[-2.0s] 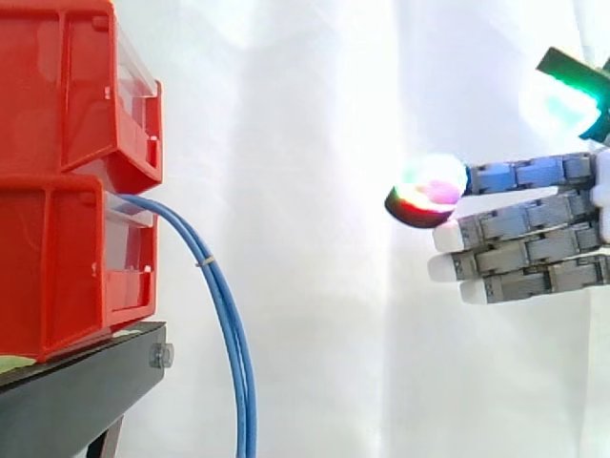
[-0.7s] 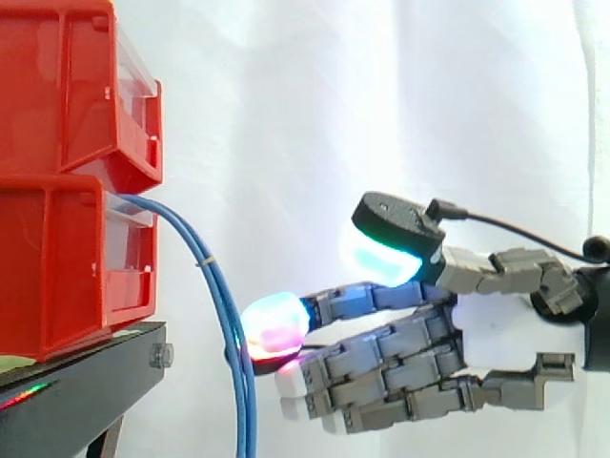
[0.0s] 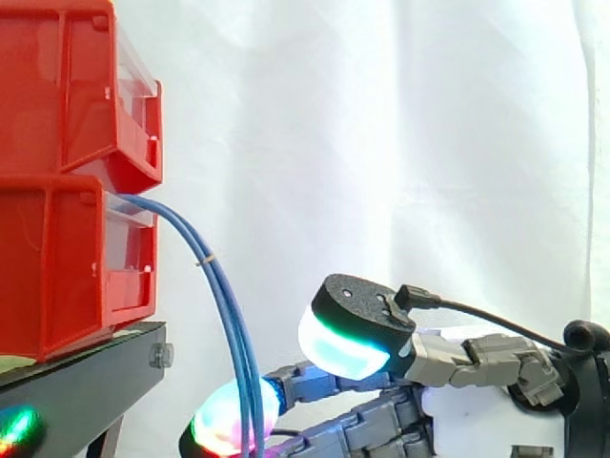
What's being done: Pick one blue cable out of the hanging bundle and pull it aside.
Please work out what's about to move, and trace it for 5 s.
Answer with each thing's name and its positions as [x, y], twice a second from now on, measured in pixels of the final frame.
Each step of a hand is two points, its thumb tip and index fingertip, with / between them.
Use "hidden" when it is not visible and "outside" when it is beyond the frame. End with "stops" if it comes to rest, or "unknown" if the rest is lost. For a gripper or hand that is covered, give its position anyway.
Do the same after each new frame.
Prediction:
blue cable: [227, 291] [238, 291] [248, 289] [258, 286] [269, 282] [274, 279] [282, 273] [295, 264] [313, 247] [319, 239] [324, 236]
blue cable: [219, 296] [231, 294] [241, 291] [252, 288] [263, 285] [270, 282] [277, 275] [290, 268] [309, 252] [292, 256] [237, 283]
blue cable with beige tie: [230, 291] [241, 289] [252, 288] [262, 284] [273, 281] [277, 277] [285, 270] [298, 262] [316, 245] [320, 238] [323, 238]
five-fingered robot hand: [326, 355]/[227, 401] [301, 315]/[219, 364] [290, 275]/[217, 330] [281, 248]/[216, 303] [273, 221]/[215, 277] [271, 207]/[213, 256] [273, 197]/[221, 239] [276, 199]/[237, 234] [284, 176]/[252, 218] [292, 180]/[261, 211] [294, 159]/[264, 206]

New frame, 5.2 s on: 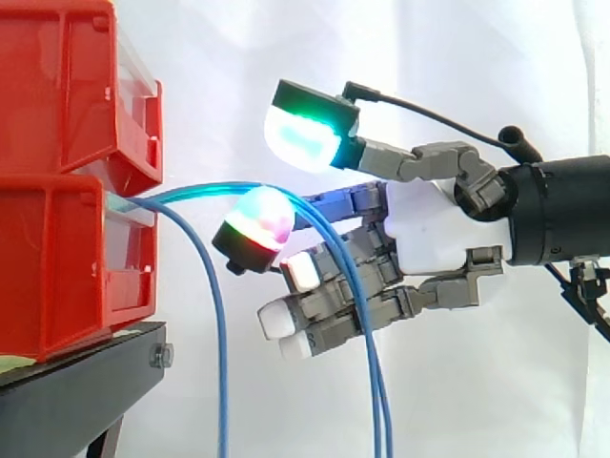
blue cable: [326, 235] [321, 238] [303, 264] [296, 269] [297, 265] [297, 260] [308, 245] [309, 244] [311, 243] [316, 239] [321, 235]
blue cable: [215, 294] [226, 297] [224, 294] [223, 294] [225, 295] [229, 296] stops
blue cable with beige tie: [324, 238] [315, 242] [300, 264] [294, 268] [294, 266] [294, 263] [301, 249] [304, 248] [306, 246] stops
five-fingered robot hand: [295, 150]/[266, 204] [299, 171]/[264, 215] [305, 207]/[271, 262] [309, 223]/[273, 277] [303, 215]/[267, 269] [295, 205]/[259, 257] [293, 208]/[262, 231] [293, 205]/[262, 227] [294, 202]/[261, 223] [294, 196]/[264, 216] [295, 189]/[267, 210]

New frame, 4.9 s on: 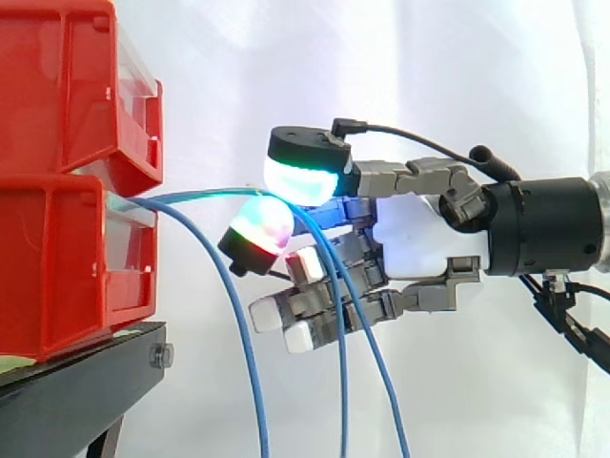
blue cable: [320, 236] [324, 233] [328, 231] [331, 230] [330, 236] [323, 245] [318, 250] [316, 256] stops
blue cable with beige tie: [318, 242] [279, 261] [240, 281] [213, 297] [231, 301] stops
five-fingered robot hand: [294, 191]/[267, 211] [300, 181]/[270, 208] [306, 170]/[272, 205] [310, 169]/[275, 203] [311, 202]/[280, 213] [315, 220]/[287, 238] [315, 233]/[293, 254] [315, 236]/[292, 259] [317, 232]/[290, 268] [322, 235]/[288, 265] [320, 242]/[287, 261]

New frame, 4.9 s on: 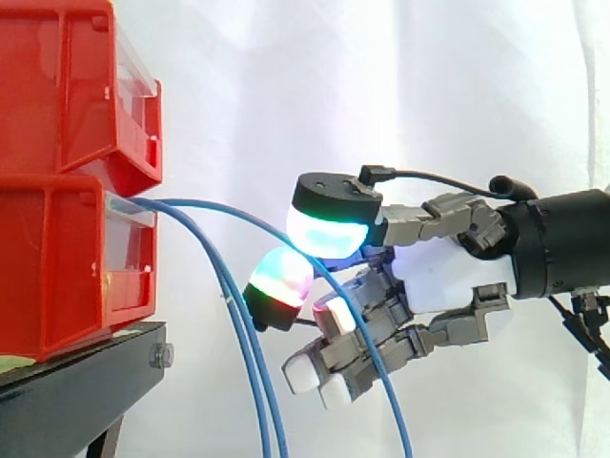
blue cable: [311, 259] [317, 255] [335, 255] [362, 253] [389, 252] [387, 266] [396, 263] [399, 262] [405, 265] [412, 268] [408, 274]
five-fingered robot hand: [320, 242]/[287, 262] [320, 236]/[288, 255] [341, 239]/[309, 257] [386, 246]/[352, 265] [483, 270]/[428, 275] [495, 298]/[437, 299] [492, 292]/[437, 297] [490, 287]/[441, 296] [485, 282]/[447, 298] [482, 277]/[454, 299] [488, 287]/[458, 307]

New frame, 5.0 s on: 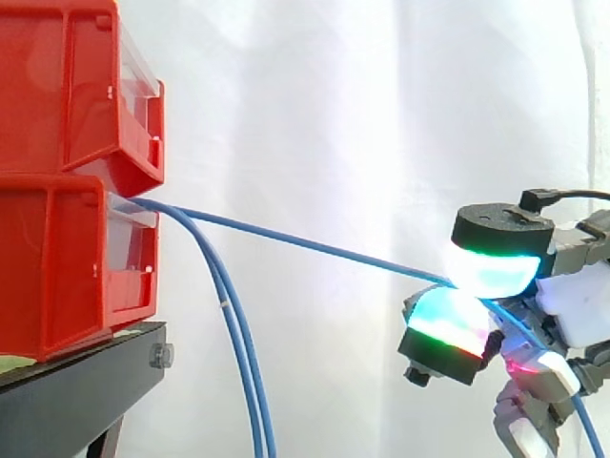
blue cable: [410, 272] [381, 304] [385, 295] [388, 285] [386, 287] [387, 276] [387, 275] [385, 281] [381, 279] [362, 265] [345, 274]
five-fingered robot hand: [485, 282]/[456, 302] [522, 357]/[490, 372] [519, 351]/[485, 363] [515, 345]/[480, 355] [495, 329]/[470, 352] [466, 294]/[447, 321] [446, 279]/[438, 309] [445, 285]/[435, 310] [431, 260]/[422, 308] [417, 269]/[403, 295] [417, 280]/[403, 296]

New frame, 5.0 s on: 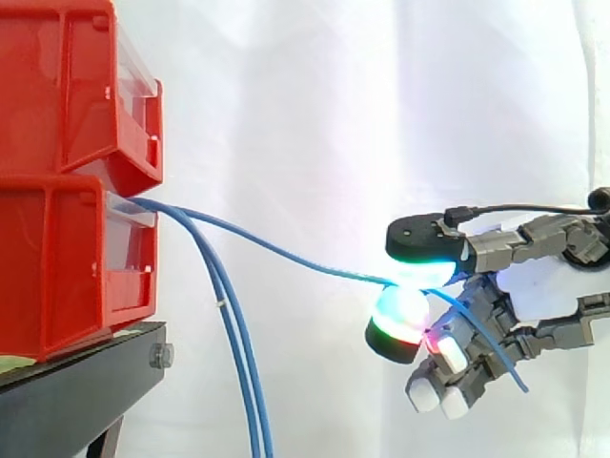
blue cable: [345, 274] [356, 262] [360, 253] [351, 263] [358, 265] [372, 260] [374, 257] [374, 257] [372, 262] [368, 269] [369, 274]
five-fingered robot hand: [417, 280]/[403, 296] [421, 286]/[400, 297] [409, 248]/[399, 283] [411, 259]/[397, 282] [420, 262]/[405, 287] [427, 262]/[410, 288] [426, 252]/[410, 288] [430, 253]/[410, 288] [433, 266]/[410, 289] [436, 273]/[411, 292] [439, 280]/[413, 298]

